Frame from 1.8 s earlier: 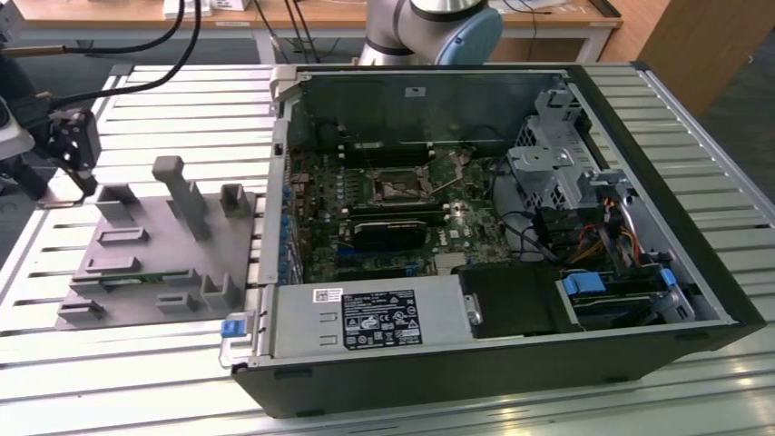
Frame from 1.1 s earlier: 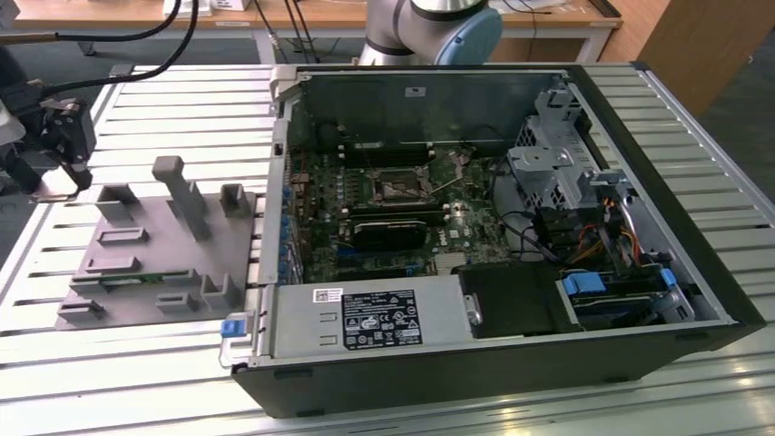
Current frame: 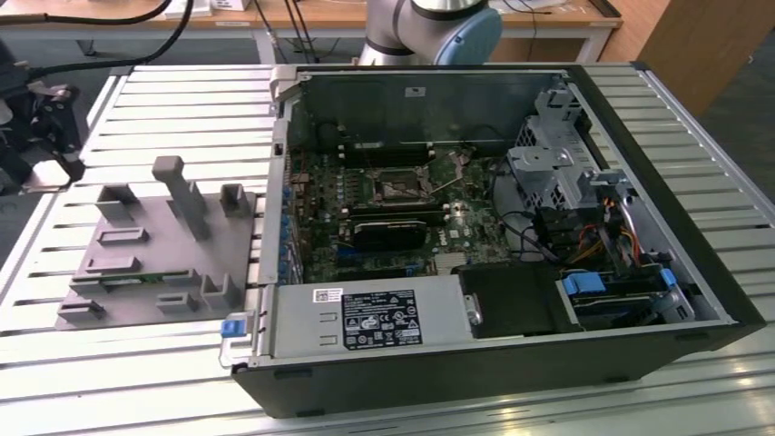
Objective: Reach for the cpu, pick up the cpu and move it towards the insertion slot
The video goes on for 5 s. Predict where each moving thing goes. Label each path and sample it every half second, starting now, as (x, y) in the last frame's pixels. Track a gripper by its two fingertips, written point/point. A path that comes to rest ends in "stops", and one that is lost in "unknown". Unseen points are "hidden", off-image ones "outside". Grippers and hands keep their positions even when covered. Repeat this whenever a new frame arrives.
square silver CPU: (47, 176) (40, 169) (33, 160) (24, 149) (19, 142) (14, 135) (9, 128) (7, 122) (15, 122) (24, 121) (33, 121)
black two-finger gripper: (21, 180)/(76, 176) (13, 173)/(70, 169) (6, 163)/(63, 160) (0, 153)/(56, 149) (0, 146)/(51, 142) (0, 139)/(46, 135) (0, 132)/(40, 128) (0, 126)/(38, 122) (0, 125)/(48, 122) (0, 125)/(57, 121) (7, 125)/(67, 121)

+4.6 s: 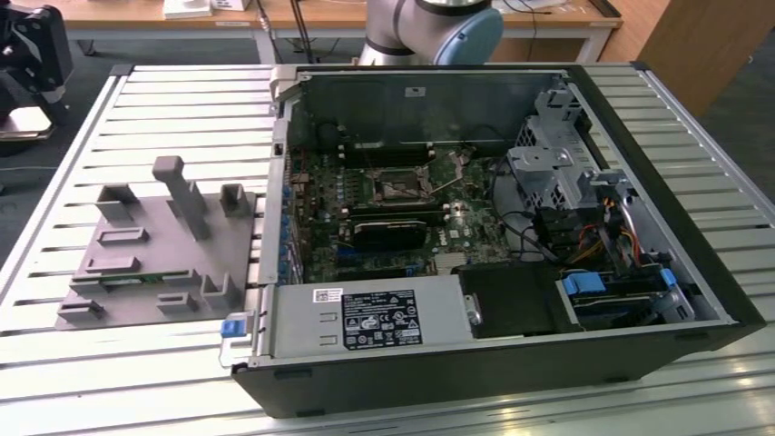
square silver CPU: (25, 121) (35, 121) (44, 120) (53, 120) (61, 120) (69, 120) (77, 120) (87, 119) (95, 119) (103, 119) (111, 118)
black two-finger gripper: (0, 125)/(59, 121) (9, 125)/(69, 122) (18, 125)/(78, 122) (27, 125)/(87, 122) (35, 125)/(94, 122) (43, 125)/(102, 122) (51, 124)/(110, 121) (60, 124)/(118, 121) (68, 124)/(126, 121) (76, 124)/(133, 120) (83, 124)/(140, 120)

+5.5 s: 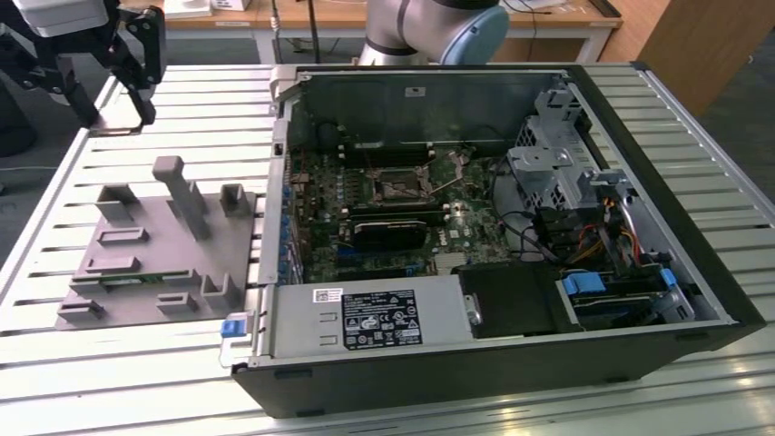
square silver CPU: (119, 117) (126, 117) (134, 117) (142, 117) (149, 117) (155, 116) (162, 116) (169, 116) (176, 116) (183, 116) (190, 116)
black two-finger gripper: (91, 124)/(148, 120) (98, 124)/(156, 120) (106, 124)/(164, 120) (114, 124)/(172, 120) (121, 123)/(179, 120) (128, 122)/(185, 120) (134, 122)/(191, 120) (142, 122)/(198, 120) (149, 122)/(205, 119) (156, 121)/(212, 119) (163, 121)/(219, 119)

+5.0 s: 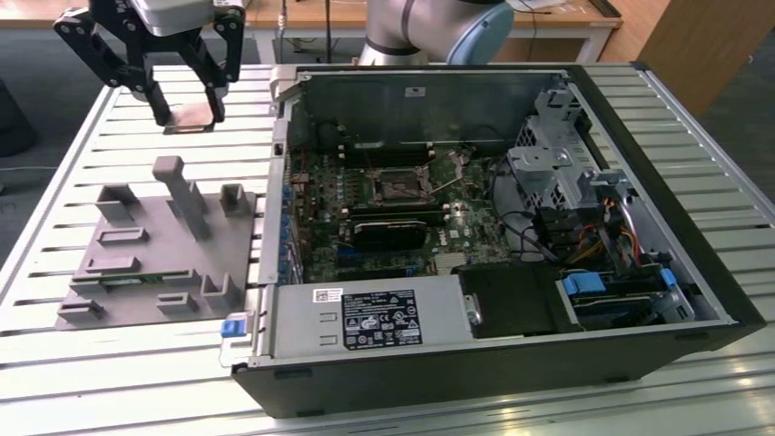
square silver CPU: (190, 116) (197, 116) (203, 116) (210, 116) (216, 116) (223, 115) (229, 115) (236, 115) (244, 114) (251, 114) (258, 114)
black two-finger gripper: (163, 121)/(219, 119) (170, 121)/(225, 119) (177, 121)/(231, 119) (183, 121)/(238, 118) (190, 121)/(244, 118) (196, 120)/(250, 118) (203, 120)/(257, 117) (210, 120)/(264, 117) (218, 119)/(271, 116) (225, 119)/(279, 116) (232, 119)/(286, 115)

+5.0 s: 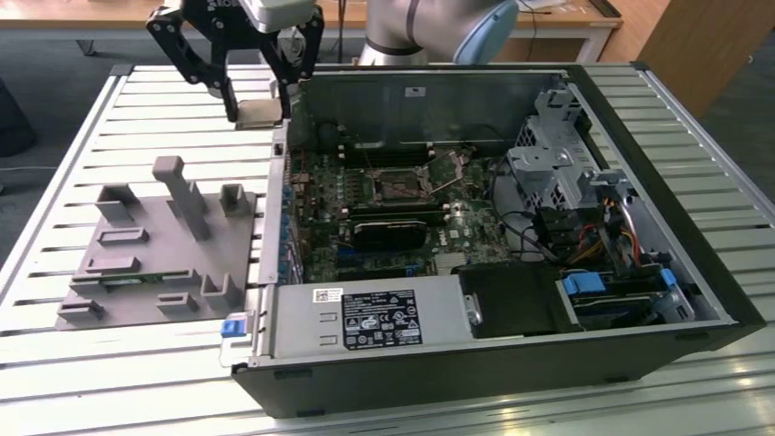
square silver CPU: (258, 114) (269, 112) (279, 111) (290, 109) (301, 107) (311, 105) (321, 105) (332, 102) (344, 99) (355, 96) (366, 92)
black two-finger gripper: (232, 119)/(286, 115) (243, 117)/(296, 114) (254, 115)/(307, 112) (265, 114)/(317, 111) (275, 112)/(328, 110) (285, 111)/(337, 108) (295, 110)/(347, 107) (306, 107)/(358, 104) (319, 104)/(370, 101) (330, 101)/(380, 98) (341, 97)/(390, 94)

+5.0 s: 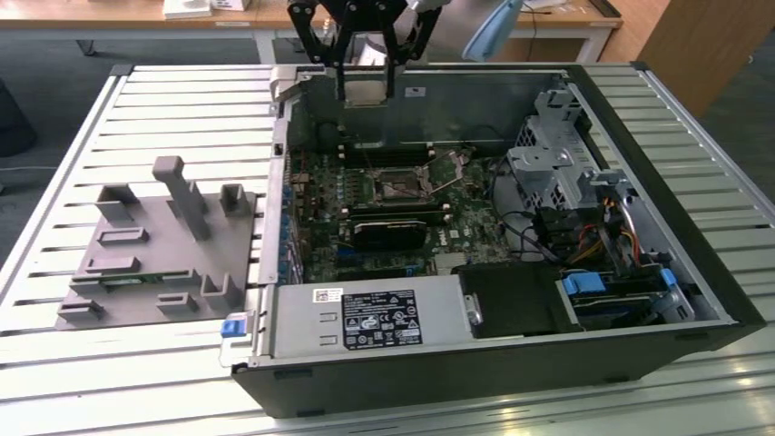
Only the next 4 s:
square silver CPU: (366, 92) (373, 89) (379, 85) (384, 81) (389, 79) (395, 76) (398, 74) (401, 71) (404, 69)
black two-finger gripper: (341, 97)/(390, 94) (349, 94)/(397, 93) (356, 91)/(403, 89) (361, 86)/(408, 85) (366, 84)/(413, 82) (372, 81)/(418, 79) (375, 79)/(421, 77) (379, 77)/(424, 74) (382, 75)/(427, 72)

